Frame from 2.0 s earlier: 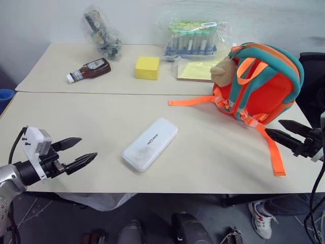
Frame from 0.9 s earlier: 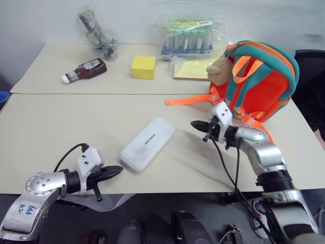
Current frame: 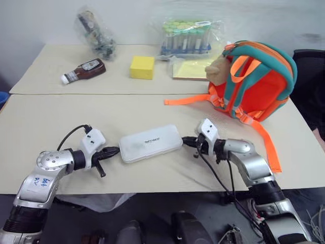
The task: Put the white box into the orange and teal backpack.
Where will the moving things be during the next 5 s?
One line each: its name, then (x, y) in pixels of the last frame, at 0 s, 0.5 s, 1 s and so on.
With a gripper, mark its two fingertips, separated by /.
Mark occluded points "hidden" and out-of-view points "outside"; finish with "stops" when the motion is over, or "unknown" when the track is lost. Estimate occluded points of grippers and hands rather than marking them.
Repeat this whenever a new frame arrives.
white box: (151, 144) (154, 145) (154, 145) (162, 144) (165, 139) (162, 116) (160, 108) (148, 95) (149, 75) (144, 71) (150, 82)
orange and teal backpack: (255, 82) (255, 82) (255, 82) (255, 82) (255, 82) (255, 82) (254, 79) (251, 81) (236, 112) (232, 122) (235, 124)
beige plush zipper charm: (220, 71) (220, 71) (220, 71) (220, 71) (220, 71) (220, 71) (220, 69) (215, 71) (196, 115) (195, 129) (199, 133)
left gripper: (120, 149)/(119, 148) (123, 145)/(120, 143) (127, 141)/(122, 143) (147, 140)/(141, 143) (154, 136)/(151, 139) (148, 117)/(145, 120) (146, 109)/(144, 112) (136, 98)/(134, 101) (136, 81)/(134, 85) (126, 79)/(125, 83) (132, 88)/(131, 89)
right gripper: (180, 140)/(181, 138) (190, 145)/(191, 143) (198, 145)/(199, 144) (193, 144)/(194, 143) (193, 147)/(194, 145) (233, 116)/(251, 112) (221, 92)/(237, 88) (212, 95)/(218, 94) (223, 138)/(226, 137) (222, 152)/(225, 151) (219, 153)/(222, 152)

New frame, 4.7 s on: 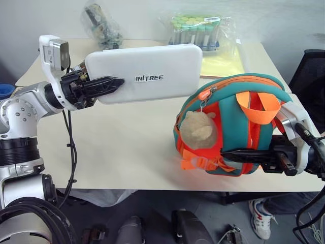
white box: (144, 74) (155, 88) (166, 103) (167, 94) (166, 78) (165, 63) (179, 79) (187, 97) (216, 110) hidden hidden
orange and teal backpack: (233, 124) (236, 125) (239, 126) (241, 124) (244, 122) (246, 120) (248, 123) (248, 121) (248, 121) (247, 120) (244, 119)
beige plush zipper charm: (198, 130) (200, 136) (201, 141) (201, 133) (204, 126) (207, 119) (214, 127) (211, 125) (209, 126) (206, 127) (204, 126)
left gripper: (125, 80)/(123, 84) (137, 93)/(136, 93) (148, 107)/(149, 102) (150, 97)/(150, 93) (148, 82)/(147, 82) (145, 68)/(144, 70) (158, 86)/(158, 84) (169, 101)/(170, 97) (199, 113)/(200, 108) (211, 122)/(212, 112) (208, 128)/(210, 111)
right gripper: (220, 154)/(223, 152) (219, 153)/(222, 152) (217, 152)/(220, 151) (219, 150)/(222, 149) (221, 152)/(224, 151) (222, 153)/(225, 152) (228, 157)/(231, 155) (228, 149)/(231, 147) (222, 146)/(225, 145) (217, 145)/(220, 145) (215, 145)/(219, 144)

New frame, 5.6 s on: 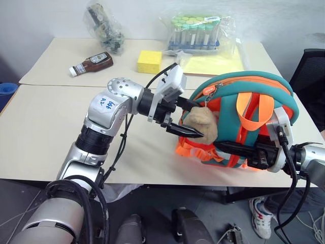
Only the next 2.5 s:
orange and teal backpack: (240, 118) (236, 119) (233, 119) (238, 115) (241, 114) (242, 115)
beige plush zipper charm: (201, 126) (183, 102) (164, 123) (169, 129) (174, 131) (174, 133)
left gripper: (204, 135)/(207, 110) (184, 102)/(185, 89) (165, 123)/(167, 115) (172, 133)/(173, 120) (174, 139)/(174, 120) (167, 137)/(166, 115)
right gripper: (213, 144)/(216, 143) (216, 145)/(219, 144) (220, 143)/(223, 142) (226, 138)/(229, 137) (232, 139)/(236, 138) (242, 143)/(249, 139)

